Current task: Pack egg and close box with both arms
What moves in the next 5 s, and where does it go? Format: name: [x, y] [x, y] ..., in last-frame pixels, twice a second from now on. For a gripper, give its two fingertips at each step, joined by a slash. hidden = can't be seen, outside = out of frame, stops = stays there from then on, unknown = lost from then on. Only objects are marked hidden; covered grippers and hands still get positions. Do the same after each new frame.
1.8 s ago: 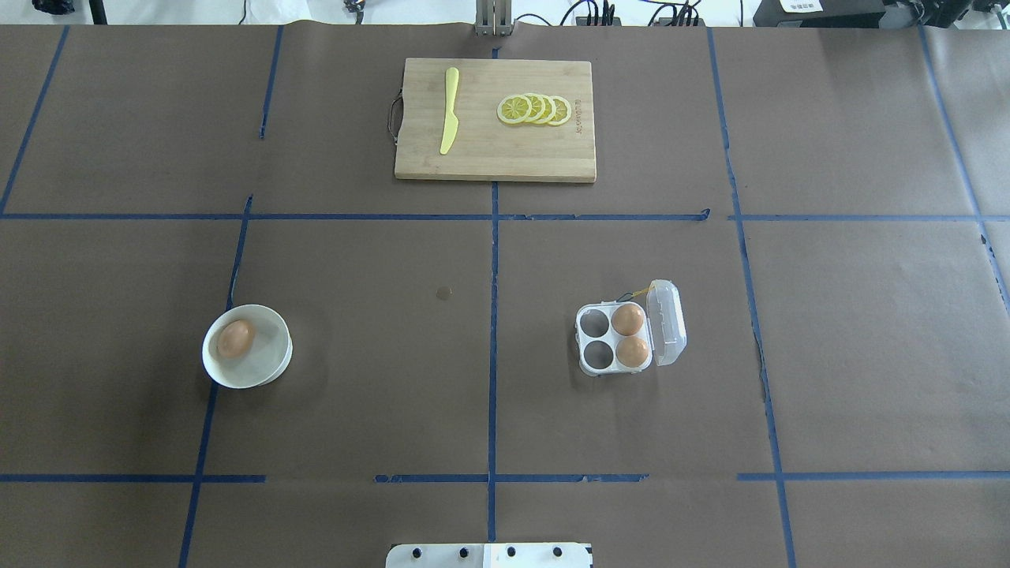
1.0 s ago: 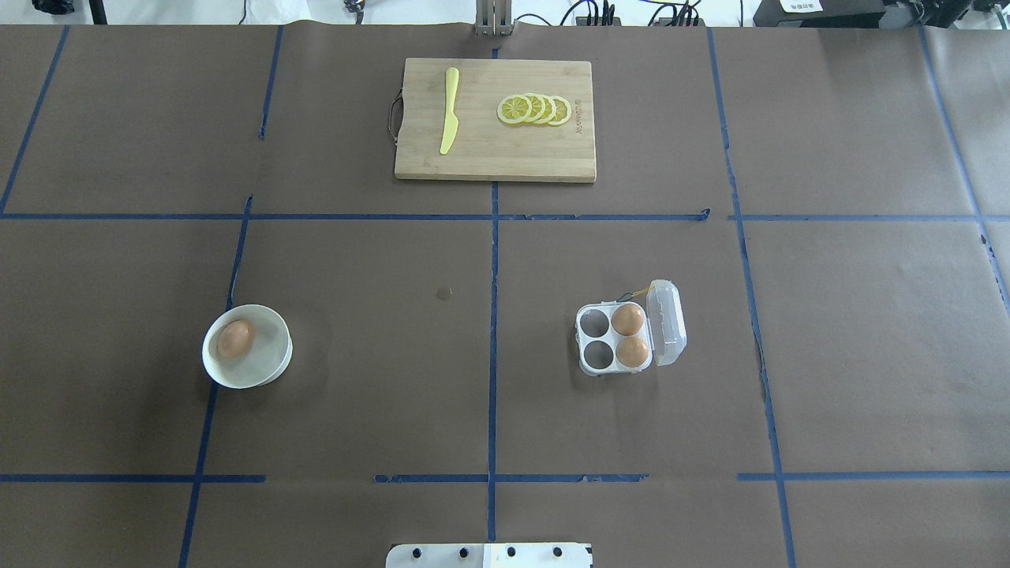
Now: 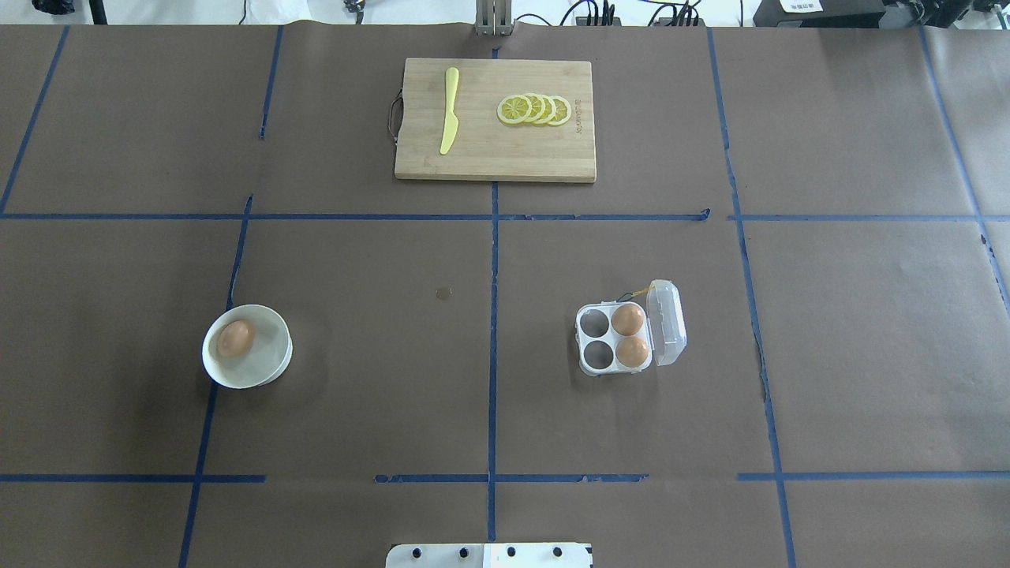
robot's left gripper: outside outside outside [20, 177]/[67, 211] [144, 262]/[189, 290] [206, 310]/[246, 327] [223, 321]/[262, 337] [226, 331]/[264, 347] [226, 333]/[264, 350] [233, 332]/[271, 348] [247, 329]/[282, 344]

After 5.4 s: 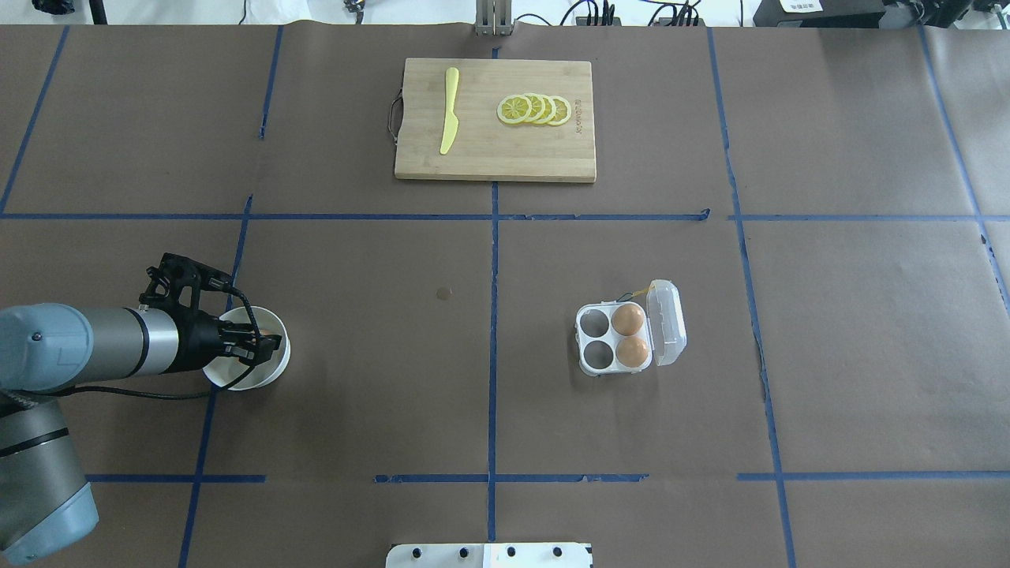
brown egg: [259, 338] [265, 312] [276, 277] [388, 233] [507, 243] [581, 285] [604, 317] [611, 337] [614, 344] [608, 349] [598, 353]
robot's left gripper: [255, 329]/[279, 340] [256, 319]/[280, 330] [277, 263]/[302, 276] [396, 210]/[421, 228] [513, 224]/[538, 245] [587, 267]/[610, 291] [605, 300]/[627, 323] [611, 320]/[633, 343] [614, 328]/[637, 352] [612, 325]/[640, 354] [611, 319]/[647, 357]

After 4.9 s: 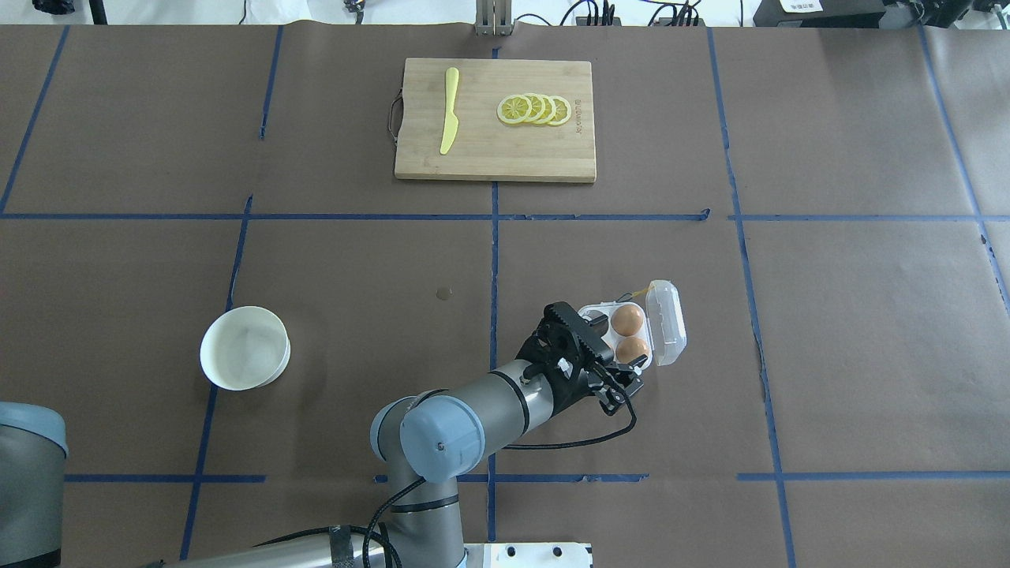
robot's left gripper: [609, 321]/[644, 358] [610, 300]/[650, 341] [540, 268]/[583, 314] [389, 208]/[437, 248] [171, 92]/[227, 135] outside outside outside outside outside outside
robot's right gripper: outside outside outside outside outside outside outside outside [959, 248]/outside [872, 264]/[923, 256] [782, 314]/[787, 314]

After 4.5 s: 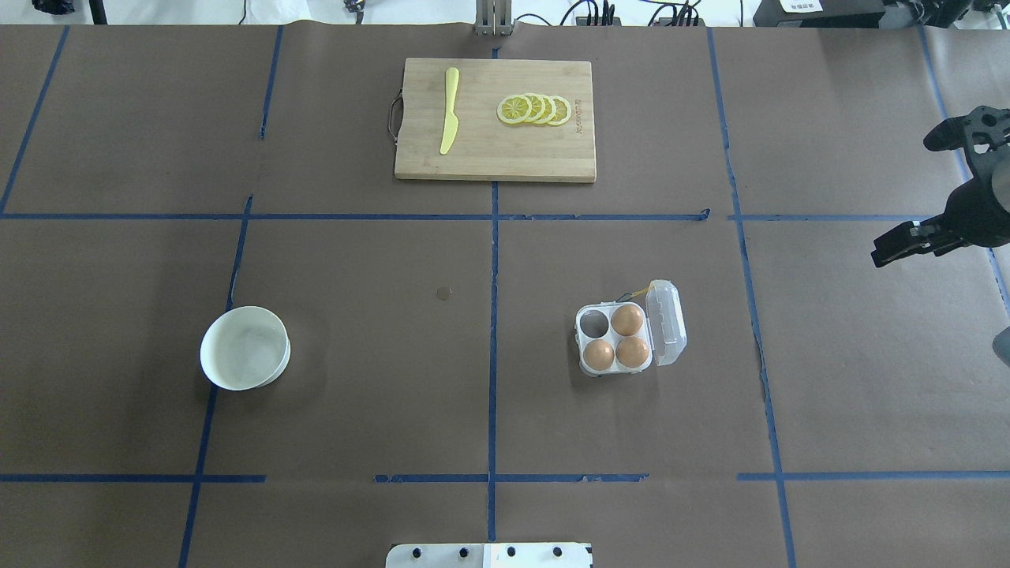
robot's right gripper: [876, 263]/[930, 253] [789, 309]/[796, 309] [684, 343]/[684, 343] [637, 336]/[637, 336] [704, 302]/[704, 302] [863, 254]/[863, 254] outside outside outside outside outside

